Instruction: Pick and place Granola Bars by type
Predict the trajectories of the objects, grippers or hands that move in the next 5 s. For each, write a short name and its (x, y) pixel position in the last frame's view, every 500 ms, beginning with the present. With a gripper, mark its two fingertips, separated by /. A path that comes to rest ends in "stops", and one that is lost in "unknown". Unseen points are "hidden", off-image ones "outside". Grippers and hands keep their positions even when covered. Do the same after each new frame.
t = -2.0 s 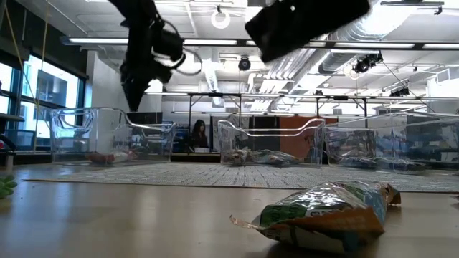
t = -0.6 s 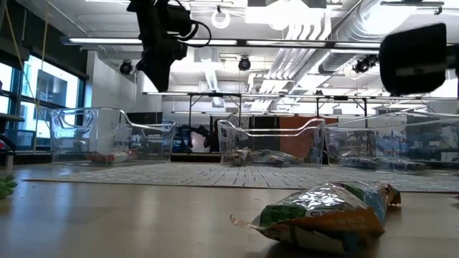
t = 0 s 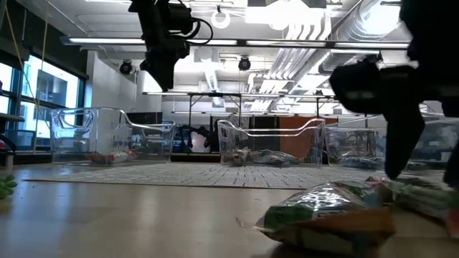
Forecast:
green granola bar: (328, 216) (346, 215) (346, 215) (346, 215) (346, 215) (346, 215) (342, 214) (321, 210) (284, 204) (280, 203) (280, 203)
red and green granola bar: (425, 201) (360, 191) (347, 188) (348, 187) (354, 185) (360, 182) (340, 182) (298, 166) (203, 56) (150, 73) (129, 123)
robot's left gripper: (166, 91)/(171, 89) (168, 91)/(172, 88) (168, 91)/(172, 88) (168, 91)/(172, 88) (168, 91)/(172, 88) (168, 91)/(172, 88) (168, 91)/(172, 88) (169, 91)/(173, 88) (169, 79)/(172, 77) (157, 46)/(161, 48) (158, 48)/(162, 49)
robot's right gripper: (440, 185)/(394, 174) (329, 168)/(311, 163) (294, 126)/(275, 124) (284, 119)/(267, 118) (349, 157)/(307, 151) (356, 192)/(307, 175) (344, 203)/(299, 187) (316, 181)/(296, 176) (198, 46)/(198, 44) (143, 86)/(147, 85) (135, 109)/(140, 105)

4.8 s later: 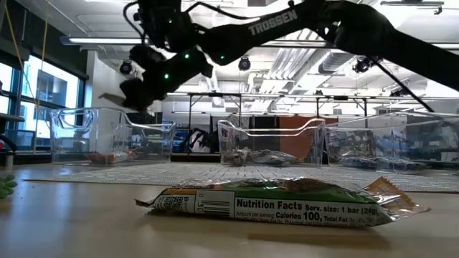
red and green granola bar: (123, 103) (136, 153) (141, 156) stops
red and green granola bar: hidden hidden hidden hidden hidden hidden hidden hidden (441, 32) (243, 29) (165, 76)
robot's left gripper: (159, 48)/(163, 49) (158, 49)/(162, 49) (150, 50)/(154, 50) (148, 50)/(152, 51) (149, 51)/(154, 50) (150, 51)/(155, 50) (151, 51)/(156, 50) (153, 50)/(158, 49) (156, 50)/(161, 49) (164, 48)/(169, 47) (158, 48)/(163, 49)
robot's right gripper: (127, 101)/(131, 99) (133, 103)/(140, 98) (184, 63)/(182, 52) outside outside/(425, 18) outside outside outside outside outside (149, 41)/(150, 41)

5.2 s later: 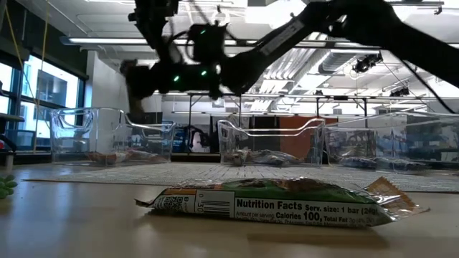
red and green granola bar: (133, 95) (130, 115) (126, 136) (122, 156) stops
robot's left gripper: (154, 49)/(159, 50) (154, 49)/(158, 50) (152, 51)/(157, 48) (139, 63)/(139, 58) (143, 72)/(137, 65) (143, 63)/(140, 54) stops
robot's right gripper: (129, 72)/(131, 72) (115, 89)/(122, 87) (156, 58)/(159, 54) (250, 18)/(249, 22) (254, 32)/(250, 40) outside (309, 87)/(289, 92) (258, 114)/(251, 118) (283, 136)/(272, 139) (329, 241)/(299, 209) (320, 256)/(303, 232)

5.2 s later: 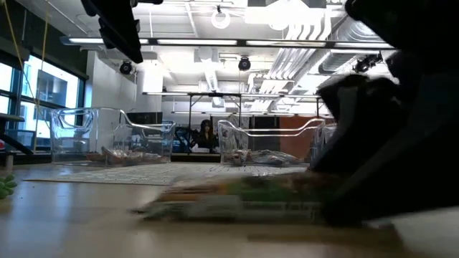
green granola bar: (271, 198) (271, 52) (270, 115) (270, 130) (270, 129) (273, 137) (285, 153) (290, 157) stops
robot's left gripper: (141, 61)/(139, 50) (142, 60)/(140, 48) (142, 60)/(140, 48) (142, 60)/(140, 48) (141, 61)/(139, 49) (141, 60)/(139, 48) (141, 60)/(139, 48) (118, 33)/(119, 26) (91, 44)/(91, 32) (102, 64)/(104, 54) (114, 77)/(115, 68)
robot's right gripper: (312, 218)/(296, 200) (280, 60)/(283, 52) (274, 111)/(278, 110) (278, 129)/(282, 126) (277, 128)/(280, 126) (258, 116)/(261, 115) (278, 127)/(282, 124) (294, 54)/(295, 57) (350, 20)/(344, 28) (367, 17)/(360, 26) (352, 57)/(350, 63)

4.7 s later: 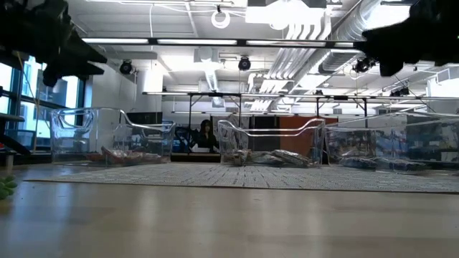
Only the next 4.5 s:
robot's left gripper: (104, 69)/(107, 60) (116, 81)/(115, 73) (116, 87)/(115, 81) stops
robot's right gripper: (362, 32)/(356, 41) (351, 60)/(350, 66) stops

